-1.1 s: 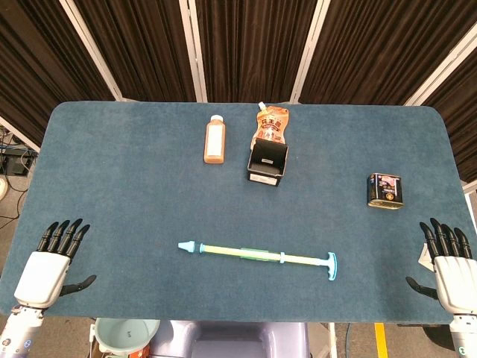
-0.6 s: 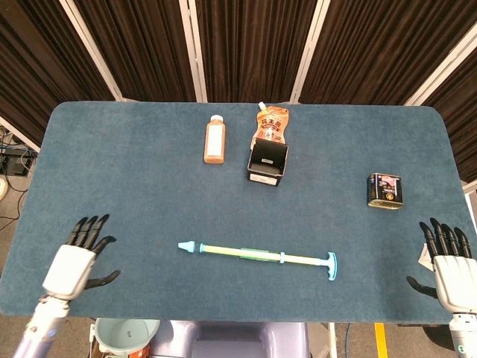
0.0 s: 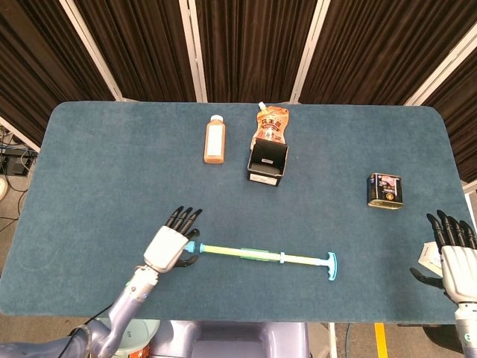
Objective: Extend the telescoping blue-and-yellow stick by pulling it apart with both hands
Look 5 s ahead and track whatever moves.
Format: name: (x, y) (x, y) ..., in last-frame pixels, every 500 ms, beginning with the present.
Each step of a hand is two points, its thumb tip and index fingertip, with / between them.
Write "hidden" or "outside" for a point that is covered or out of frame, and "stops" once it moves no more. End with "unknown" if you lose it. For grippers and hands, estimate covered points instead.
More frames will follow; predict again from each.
blue-and-yellow telescoping stick: (258, 256) (258, 253) (252, 233) (256, 245) (261, 252) (267, 260) (270, 264) (272, 265) (268, 263) (266, 257) (265, 254)
left hand: (198, 257)/(199, 233) (206, 258)/(203, 235) (208, 260)/(205, 240) (208, 271)/(203, 250) (211, 277)/(207, 256) (218, 282)/(214, 262) (216, 284)/(211, 264) (209, 284)/(203, 266) (198, 282)/(191, 264) (182, 283)/(174, 266) (173, 284)/(164, 268)
right hand: (410, 268)/(427, 214) (414, 268)/(433, 214) (391, 266)/(403, 219) (344, 260)/(344, 230) (322, 257)/(320, 230) (310, 257)/(308, 232) (319, 259)/(319, 237) (332, 256)/(337, 239) (343, 242)/(356, 233) (357, 227)/(371, 220) (365, 218)/(381, 212)

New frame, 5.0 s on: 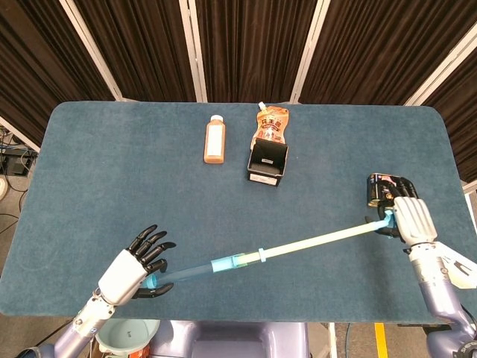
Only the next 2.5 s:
blue-and-yellow telescoping stick: (265, 254) (268, 249) (270, 244) (263, 245) (248, 253) (239, 252)
left hand: (173, 284)/(164, 268) (167, 285)/(157, 270) (164, 281)/(155, 266) (160, 273)/(150, 260) (149, 271)/(143, 248) (137, 268)/(139, 218)
right hand: (365, 218)/(381, 212) (378, 207)/(393, 199) (383, 203)/(399, 195) (373, 223)/(386, 213) (358, 253)/(364, 228) (353, 274)/(351, 223)

